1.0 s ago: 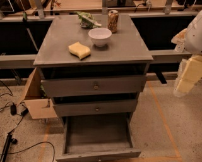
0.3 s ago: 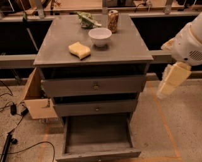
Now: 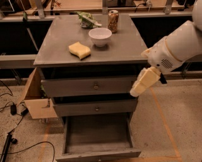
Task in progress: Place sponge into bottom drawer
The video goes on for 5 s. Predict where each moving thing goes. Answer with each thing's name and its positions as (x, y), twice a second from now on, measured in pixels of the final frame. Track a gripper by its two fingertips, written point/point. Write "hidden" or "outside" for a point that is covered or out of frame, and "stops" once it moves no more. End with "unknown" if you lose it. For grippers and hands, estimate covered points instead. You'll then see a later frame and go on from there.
yellow sponge: (79, 50) (79, 50) (79, 50) (79, 50) (79, 50) (79, 50) (79, 50) (78, 51) (75, 52) (84, 53) (93, 69)
robot gripper with yellow fingers: (133, 94)/(142, 54) (113, 92)/(125, 55) (104, 86)/(118, 51) (99, 78)/(116, 45) (92, 69)/(112, 41) (83, 65)/(99, 44) (75, 61)/(91, 45) (73, 57)/(85, 45) (74, 55)/(80, 48) (84, 56)/(89, 49) (93, 72)/(97, 65)

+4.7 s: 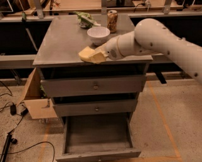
yellow sponge: (90, 55) (94, 76) (95, 91) (94, 102) (94, 114) (97, 116) (101, 121) (102, 127) (100, 131) (100, 135) (102, 143)
robot gripper with yellow fingers: (90, 58)/(94, 51) (95, 79)/(99, 72) (96, 93)/(100, 87) (95, 104)/(99, 99) (95, 115)/(98, 111) (98, 118)/(102, 114) (103, 123)/(106, 119) (104, 129)/(107, 126) (102, 133)/(105, 129) (99, 135)/(103, 131) (96, 136)/(103, 130)

